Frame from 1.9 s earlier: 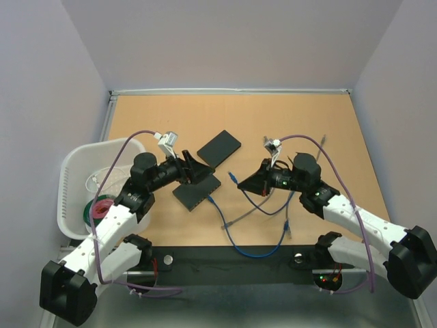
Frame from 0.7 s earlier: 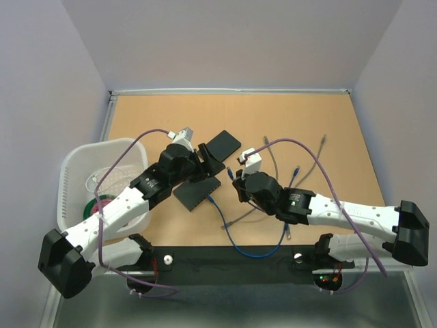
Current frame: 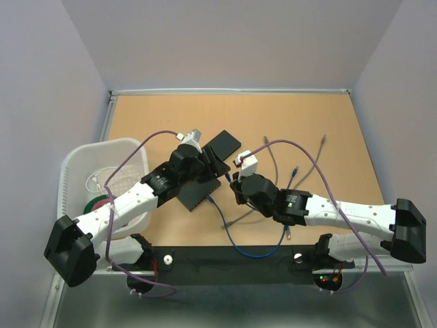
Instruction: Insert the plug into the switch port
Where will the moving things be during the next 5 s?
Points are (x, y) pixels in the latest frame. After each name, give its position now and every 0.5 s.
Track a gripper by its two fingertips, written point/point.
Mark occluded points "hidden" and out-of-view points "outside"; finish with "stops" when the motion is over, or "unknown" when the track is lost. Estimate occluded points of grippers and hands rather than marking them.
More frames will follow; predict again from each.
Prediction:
blue ethernet cable: (266, 213) (266, 213) (266, 213) (262, 208) (257, 205) (252, 211) (248, 217) (245, 218) (243, 220) stops
robot's left gripper: (218, 171)/(229, 167) (225, 168)/(229, 166) (228, 167)/(230, 167) (226, 164)/(228, 163) (217, 158)/(218, 159) (216, 164)/(217, 166) stops
robot's right gripper: (232, 183)/(232, 183) (232, 183)/(232, 183) (232, 183)/(232, 183) (227, 182)/(237, 176) (224, 186)/(227, 179) (218, 191)/(221, 184) (215, 189)/(217, 184) (214, 185)/(215, 183) (211, 183)/(212, 182) stops

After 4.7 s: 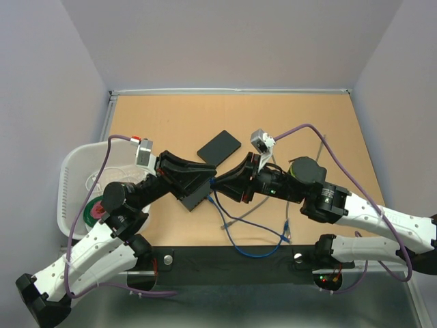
blue ethernet cable: (241, 220) (242, 220) (242, 221) (242, 221) (242, 220) (241, 221) (239, 222) (241, 225) (251, 230) (267, 236) (272, 238)
robot's left gripper: (216, 166)/(217, 168) (217, 166)/(217, 169) (217, 166)/(217, 169) (217, 166)/(218, 168) (218, 166)/(219, 168) (218, 166)/(219, 168) (218, 166)/(218, 168) (216, 161)/(221, 174) (191, 153)/(210, 158) (182, 162)/(203, 161) (180, 160)/(197, 156)
robot's right gripper: (210, 183)/(211, 180) (212, 183)/(214, 179) (209, 184)/(211, 180) (211, 183)/(213, 178) (209, 184)/(211, 180) (213, 184)/(214, 180) (211, 184)/(212, 182) (214, 185)/(215, 182) (217, 188)/(219, 186) (225, 199)/(227, 198) (224, 202)/(226, 201)

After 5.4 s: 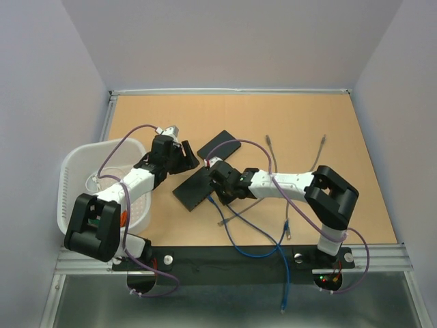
black network switch: (197, 189) (197, 189) (197, 189) (197, 189) (199, 189) (201, 189) (203, 190) stops
blue ethernet cable: (272, 238) (270, 238) (265, 240) (263, 241) (263, 240) (265, 240) (270, 238) (273, 237) stops
robot's left gripper: (185, 165)/(198, 162) (188, 172)/(200, 169) (190, 175)/(201, 172) (192, 174)/(202, 171) (194, 174)/(204, 171) (196, 174)/(206, 172) (199, 175)/(208, 174) (200, 174)/(209, 173) (201, 173)/(210, 171) stops

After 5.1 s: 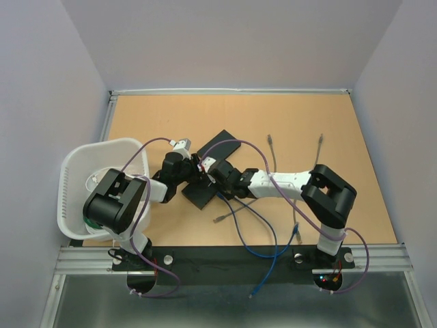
black network switch: (205, 187) (202, 183) (202, 181) (201, 180) (200, 178) (200, 178) (211, 187) (214, 190) stops
blue ethernet cable: (274, 233) (270, 230) (269, 227) (268, 226) (266, 224) (266, 223) (278, 232) (281, 237) stops
blue ethernet cable: (253, 252) (250, 249) (249, 246) (249, 245) (248, 242) (248, 240) (256, 250) (257, 255) stops
robot's left gripper: (203, 171)/(211, 170) (200, 167)/(208, 167) (198, 166)/(206, 165) (198, 165)/(206, 164) (197, 165)/(205, 164) (194, 162)/(202, 161) (206, 170)/(213, 169) (212, 174)/(217, 173) stops
robot's right gripper: (222, 192)/(224, 190) (219, 188)/(220, 187) (217, 185)/(219, 184) (217, 184)/(218, 182) (216, 183)/(217, 182) (213, 179)/(215, 178) (201, 163)/(210, 156) (208, 163)/(219, 151) (214, 221)/(219, 209) (219, 222)/(225, 212) (220, 223)/(224, 215)

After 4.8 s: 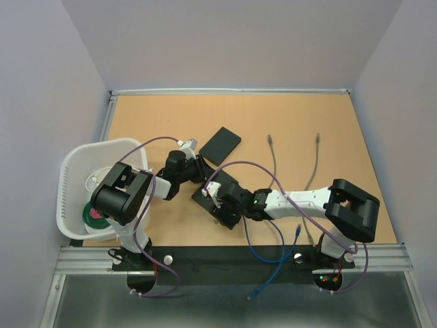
grey ethernet cable: (266, 192) (273, 209) (281, 225) (279, 228) (274, 229) (268, 229) (264, 229) (260, 230) (256, 232) (252, 236) (244, 234)
robot's left gripper: (213, 174)/(217, 173) (213, 174)/(217, 174) (213, 176)/(216, 175) (198, 167)/(211, 165) (199, 166)/(207, 166) (203, 174)/(208, 178) (205, 176)/(208, 182) (207, 179)/(210, 186) (209, 183)/(210, 185) (210, 183)/(210, 184) (208, 172)/(209, 173)
robot's right gripper: (220, 224)/(225, 214) (220, 219)/(221, 217) (222, 223)/(222, 221) (216, 219)/(217, 218) (225, 205)/(225, 204) (219, 199)/(220, 198) (214, 198)/(214, 198) (210, 197)/(210, 196) (210, 197)/(210, 196) (211, 195)/(212, 189) (215, 176)/(218, 172)

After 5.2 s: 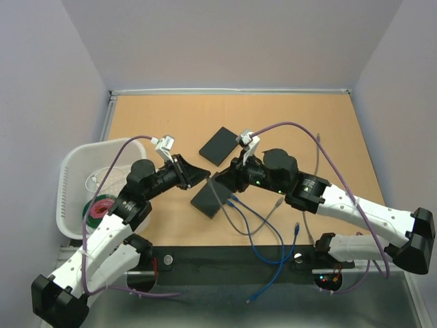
grey ethernet cable: (240, 232) (241, 234) (243, 235) (244, 236) (244, 236) (258, 242) (274, 251) (279, 256) (278, 260) (276, 257) (274, 254)
robot's left gripper: (208, 172)/(209, 172) (213, 175)/(214, 175) (213, 175)/(214, 175) (212, 175)/(213, 175) (212, 175)/(213, 175) (206, 173)/(215, 173) (199, 172)/(212, 171) (181, 162)/(200, 161) (191, 177)/(208, 175) (197, 187)/(213, 185) (201, 187)/(215, 186)
robot's right gripper: (214, 178)/(218, 174) (212, 186)/(216, 181) (210, 183)/(213, 180) (210, 183)/(213, 180) (211, 182)/(212, 181) (218, 191)/(219, 190) (231, 206)/(232, 205) (233, 210)/(234, 209) (233, 219)/(234, 218) (226, 217)/(227, 216) (221, 217)/(223, 216)

